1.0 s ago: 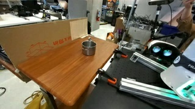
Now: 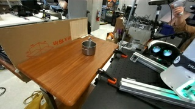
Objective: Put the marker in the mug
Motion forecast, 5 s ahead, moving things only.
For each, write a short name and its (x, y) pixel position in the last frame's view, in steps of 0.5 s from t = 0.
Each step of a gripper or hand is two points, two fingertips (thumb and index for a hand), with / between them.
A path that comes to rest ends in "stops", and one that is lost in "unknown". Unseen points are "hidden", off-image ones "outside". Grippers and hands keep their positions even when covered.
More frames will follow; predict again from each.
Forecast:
operator's hand: (174, 6)/(171, 6) (169, 17)/(165, 18) (162, 27)/(158, 30) (155, 37)/(152, 39) (152, 42)/(149, 44) (150, 45)/(147, 47) (147, 48)/(144, 51) (147, 49)/(143, 52) (146, 50)/(143, 53) (146, 49)/(143, 53) (149, 46)/(146, 49)
gripper: outside outside (126, 4)/(115, 3) (129, 17)/(119, 16) (124, 20)/(114, 20) (114, 23)/(105, 22) (104, 29)/(94, 28) (98, 36)/(88, 36) (98, 41)/(89, 41) (93, 40)/(89, 40) (91, 38)/(89, 38)

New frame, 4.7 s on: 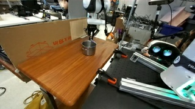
white marker with black cap: (91, 40) (87, 36) (83, 31) (80, 28) (79, 28) (79, 31) (82, 35) (85, 39) (89, 43) (87, 44) (87, 44)
operator's hand: (145, 49)/(142, 52) (150, 44)/(147, 48) (155, 40)/(152, 43) (161, 35)/(158, 39) (169, 34)/(165, 38) (176, 35)/(172, 39) (178, 37)/(174, 40) (179, 38)/(175, 41) (181, 39)/(177, 41) (177, 37)/(174, 40) (173, 29)/(169, 31)
gripper: (92, 39)/(90, 39) (90, 35)/(88, 35) (82, 25)/(79, 24) (80, 25)/(78, 25) (78, 22)/(75, 23) (77, 25)/(74, 25) (79, 31)/(77, 32) (84, 35)/(82, 36) (88, 36)/(86, 37) (93, 36)/(85, 40) (95, 31)/(84, 34)

